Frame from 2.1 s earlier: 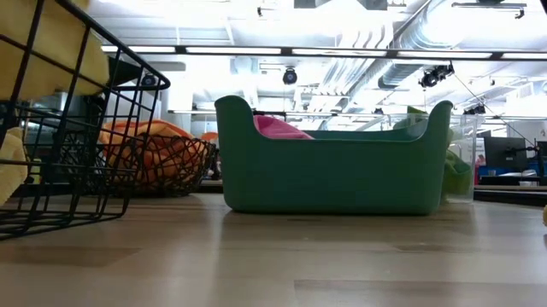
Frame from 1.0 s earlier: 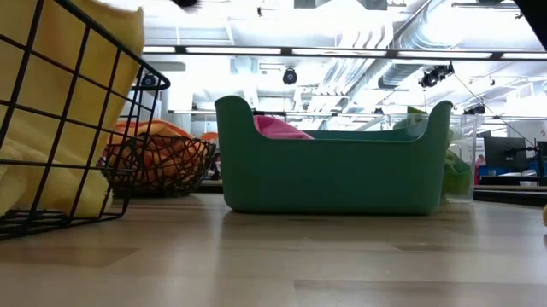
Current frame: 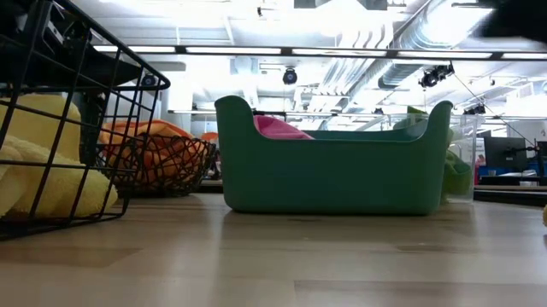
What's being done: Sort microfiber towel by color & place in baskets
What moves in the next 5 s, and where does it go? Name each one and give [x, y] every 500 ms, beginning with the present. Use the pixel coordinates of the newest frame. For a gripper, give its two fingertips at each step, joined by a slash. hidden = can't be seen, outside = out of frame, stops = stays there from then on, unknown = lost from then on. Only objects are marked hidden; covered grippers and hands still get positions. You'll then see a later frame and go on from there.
yellow microfiber towel: hidden hidden hidden hidden hidden hidden [22, 48] [21, 64] stops

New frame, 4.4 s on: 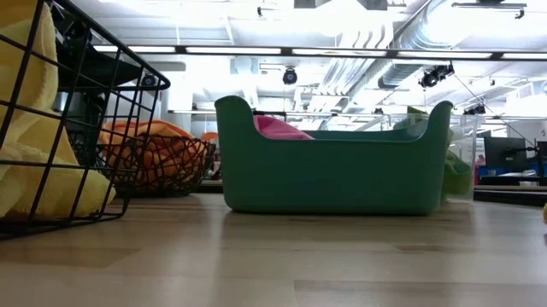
yellow microfiber towel: [21, 64] [21, 64] [21, 64] [21, 64] [21, 66] [18, 75] stops
right gripper: outside outside outside outside outside outside [395, 8]/[425, 39] [412, 42]/[442, 89] [425, 93]/[452, 133] [438, 125]/[471, 159] [438, 125]/[471, 159]

